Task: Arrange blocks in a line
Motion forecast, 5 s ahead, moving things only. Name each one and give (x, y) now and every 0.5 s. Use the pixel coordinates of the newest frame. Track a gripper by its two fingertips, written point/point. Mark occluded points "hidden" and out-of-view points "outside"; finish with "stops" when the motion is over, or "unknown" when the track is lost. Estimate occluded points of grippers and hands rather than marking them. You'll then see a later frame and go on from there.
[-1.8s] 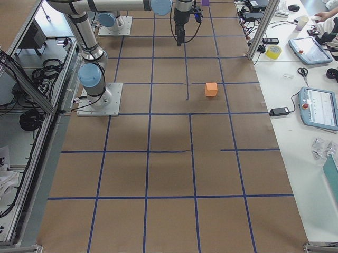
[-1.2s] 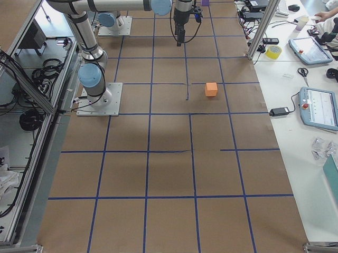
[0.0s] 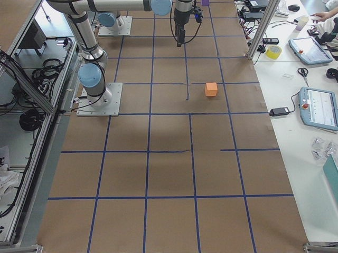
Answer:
robot's right gripper: (177, 36)/(179, 46) (178, 37)/(180, 48) (179, 39)/(181, 49) (186, 45)/(190, 55) (196, 60)/(199, 71) (211, 73)/(212, 84) (213, 78)/(215, 88) (212, 81)/(214, 91) (212, 82)/(215, 92) (210, 86)/(212, 95) (211, 88)/(212, 95)

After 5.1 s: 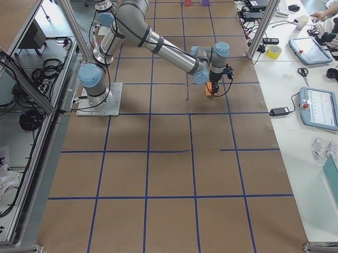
orange block: (211, 89) (207, 69) (203, 50) (201, 50) (199, 50) stops
robot's left gripper: outside outside outside outside outside outside outside outside/(192, 3) (196, 21)/(197, 28) (196, 37)/(197, 45) (199, 42)/(199, 50)
robot's right gripper: (211, 88)/(213, 94) (210, 69)/(210, 75) (205, 51)/(205, 57) (201, 47)/(201, 52) (199, 47)/(199, 53) (201, 44)/(201, 52) (202, 37)/(201, 46) (199, 37)/(200, 47) (197, 41)/(198, 51) (188, 39)/(188, 49) (184, 39)/(183, 49)

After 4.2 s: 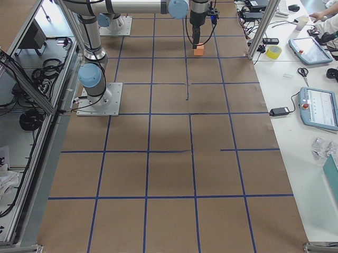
robot's left gripper: (196, 28)/(197, 34) (197, 40)/(198, 47) (199, 43)/(199, 50) (199, 45)/(199, 52) (200, 45)/(201, 50) (202, 29)/(203, 33) (200, 10)/(201, 14) outside/(197, 0) outside outside outside
robot's right gripper: (195, 39)/(195, 49) (185, 40)/(185, 49) stops

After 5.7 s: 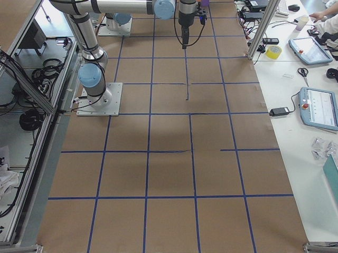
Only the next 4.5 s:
robot's left gripper: outside outside/(197, 0) outside/(197, 1) (196, 1)/(197, 4) (196, 2)/(196, 5) outside/(197, 3) outside outside outside outside

